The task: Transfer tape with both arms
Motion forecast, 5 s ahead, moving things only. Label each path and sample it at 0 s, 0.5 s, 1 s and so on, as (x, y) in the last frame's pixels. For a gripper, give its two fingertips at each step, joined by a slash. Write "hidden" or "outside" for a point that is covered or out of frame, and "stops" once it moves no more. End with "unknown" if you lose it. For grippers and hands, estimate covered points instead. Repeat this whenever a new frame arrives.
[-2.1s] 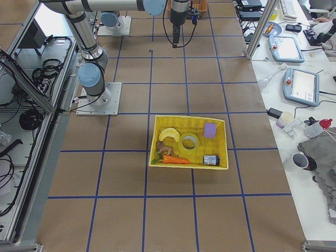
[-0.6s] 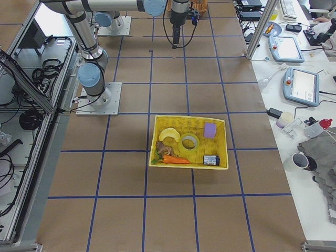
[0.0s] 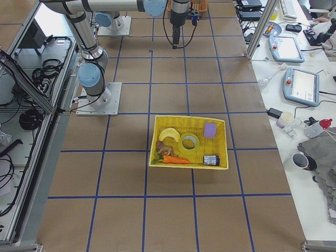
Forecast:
yellow tape roll: (189, 143) (189, 143) (189, 143) (189, 143) (189, 143) (191, 140) (194, 136) (197, 115) (197, 89) (193, 76) (189, 62)
left gripper (near arm): (175, 49)/(175, 46) (184, 73)/(185, 70) (194, 98)/(195, 93) (203, 122)/(206, 117) (199, 138)/(202, 133) (197, 137)/(199, 133) (196, 131)/(197, 128) (197, 109)/(197, 107) (196, 84)/(197, 82) (193, 71)/(193, 69) (189, 58)/(189, 56)

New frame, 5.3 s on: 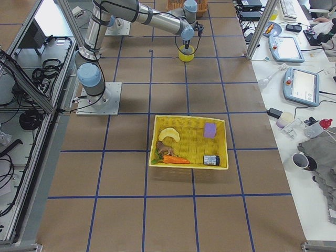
yellow tape roll: (186, 54) (186, 54) (186, 54) (186, 54) (186, 54) (186, 43) (186, 36) hidden hidden hidden hidden
left gripper (near arm): (187, 49)/(187, 48) (189, 55)/(189, 52) (190, 60)/(191, 56) (188, 59)/(189, 55) (185, 55)/(186, 51) (184, 51)/(184, 48) (183, 49)/(183, 46) stops
right gripper (far arm): outside outside outside outside (188, 51)/(188, 48) (187, 40)/(187, 38) (187, 32)/(187, 30) outside outside outside outside

